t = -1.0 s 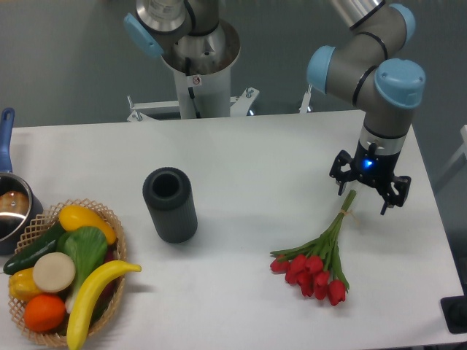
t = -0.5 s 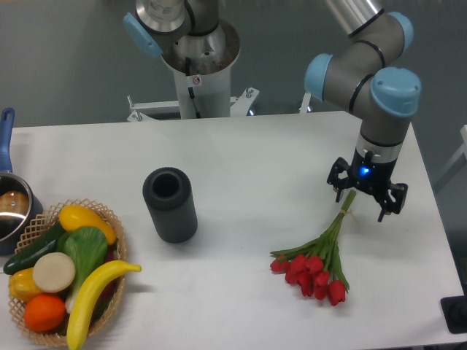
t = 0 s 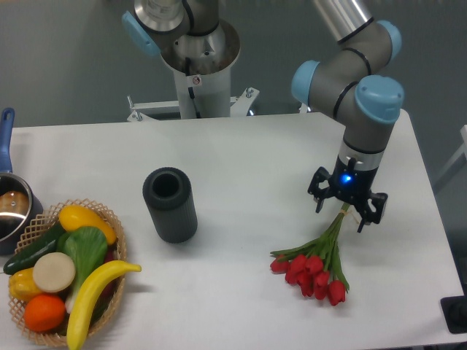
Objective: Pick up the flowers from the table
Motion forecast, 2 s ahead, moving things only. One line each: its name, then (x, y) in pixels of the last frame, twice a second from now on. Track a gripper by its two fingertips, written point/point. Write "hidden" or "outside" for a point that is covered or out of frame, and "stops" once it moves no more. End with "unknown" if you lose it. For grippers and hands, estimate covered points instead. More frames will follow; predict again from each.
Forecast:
bunch of red tulips: (319, 260) (319, 260) (319, 260) (328, 256) (346, 249)
gripper: (358, 228)/(320, 210) (345, 246)/(309, 226) (347, 253)/(312, 233) (323, 251)/(319, 249) (348, 239)/(348, 239)

